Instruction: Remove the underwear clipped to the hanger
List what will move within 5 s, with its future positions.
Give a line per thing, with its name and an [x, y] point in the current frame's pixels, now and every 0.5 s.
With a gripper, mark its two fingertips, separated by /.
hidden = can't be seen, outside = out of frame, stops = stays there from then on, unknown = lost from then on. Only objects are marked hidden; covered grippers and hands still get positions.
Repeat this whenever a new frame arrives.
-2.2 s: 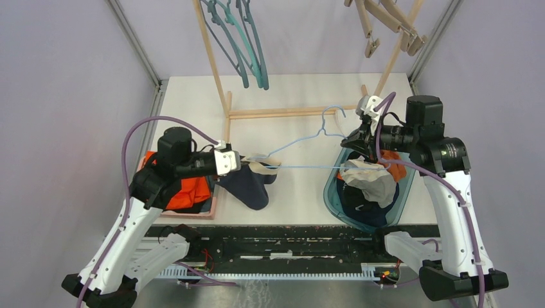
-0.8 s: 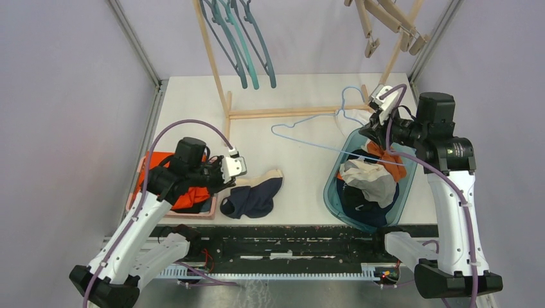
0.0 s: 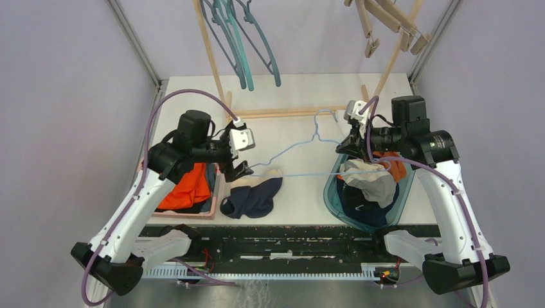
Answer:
light blue wire hanger: [319, 155] [313, 164] [313, 163] [305, 150] [295, 84] [318, 42] [310, 38] [292, 26] [282, 18] [286, 20] [290, 24]
bunch of teal plastic hangers: [240, 36] [241, 36] [239, 36] [240, 36] [241, 36] [239, 34] [235, 34] [233, 32] [233, 32] [231, 33] [225, 33]
robot's left gripper: [247, 146]/[253, 172] [269, 169]/[270, 181] [270, 176]/[270, 176] [263, 168]/[263, 168] [259, 120]/[259, 120] [289, 83]/[289, 83] [285, 82]/[285, 82] [265, 76]/[265, 76] [270, 64]/[270, 64] [272, 62]/[272, 62] [271, 67]/[271, 67]
robot's right gripper: [337, 148]/[337, 148] [332, 157]/[332, 157] [333, 155]/[333, 155] [335, 155]/[346, 137] [346, 143]/[363, 122] [353, 141]/[374, 124] [353, 144]/[373, 128] [351, 147]/[371, 130] stops

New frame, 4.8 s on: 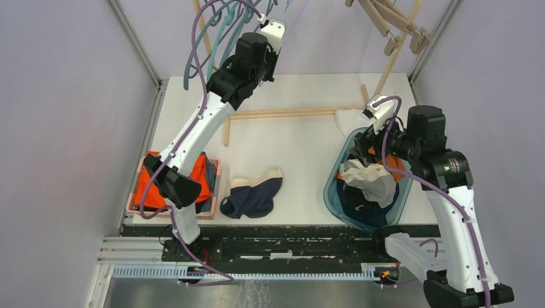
navy underwear with cream waistband: [253, 195] [253, 195] [253, 195] [253, 195] [253, 195] [253, 195] [260, 195] [273, 176] [294, 163] [298, 161] [302, 160]
light blue wire hanger: [285, 21] [299, 30] [292, 32] stops
robot's left gripper: [270, 64]/[270, 64] [264, 72]/[278, 78] [246, 84]/[269, 98] [229, 130]/[247, 151] [238, 176]/[244, 198] [241, 198]/[243, 213] [245, 198]/[245, 198] [260, 163]/[260, 163] [286, 151]/[286, 151] [297, 146]/[297, 146] [300, 149]/[301, 154]
robot's right gripper: [350, 148]/[368, 131] [349, 150]/[367, 132] [349, 152]/[366, 133] [343, 163]/[357, 143] [338, 173]/[351, 155] [338, 174]/[350, 156] [336, 174]/[348, 156] [324, 157]/[333, 137] [310, 162]/[315, 141] [297, 170]/[298, 156] [303, 159]/[303, 159]

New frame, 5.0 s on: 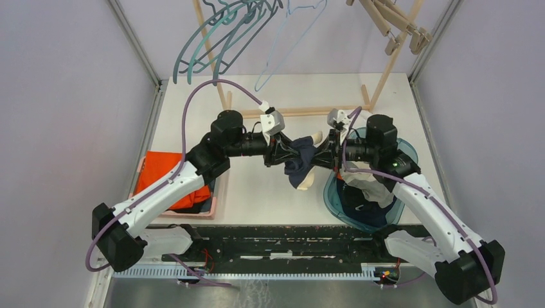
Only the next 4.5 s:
navy underwear with cream waistband: [302, 160] [336, 163] [355, 184] [355, 201] [357, 200] [356, 195] stops
bunch of teal plastic hangers: [223, 32] [223, 33] [224, 34] [225, 35] [226, 36] [227, 36] [228, 36] [230, 36] stops
robot's left gripper: [300, 148]/[301, 155] [266, 122]/[279, 147] [246, 122]/[263, 146] [239, 128]/[256, 151] [223, 126]/[244, 146] [196, 121]/[223, 131] [180, 123]/[207, 127] [185, 137]/[211, 141] [175, 131]/[203, 134] [175, 133]/[203, 136]
robot's right gripper: [305, 159]/[305, 159] [344, 149]/[344, 149] [363, 183]/[363, 183] [365, 200]/[365, 200] [359, 205]/[367, 186] [351, 170]/[368, 149] [346, 144]/[369, 132] [371, 141]/[400, 136] [375, 142]/[406, 136] [375, 142]/[405, 136]

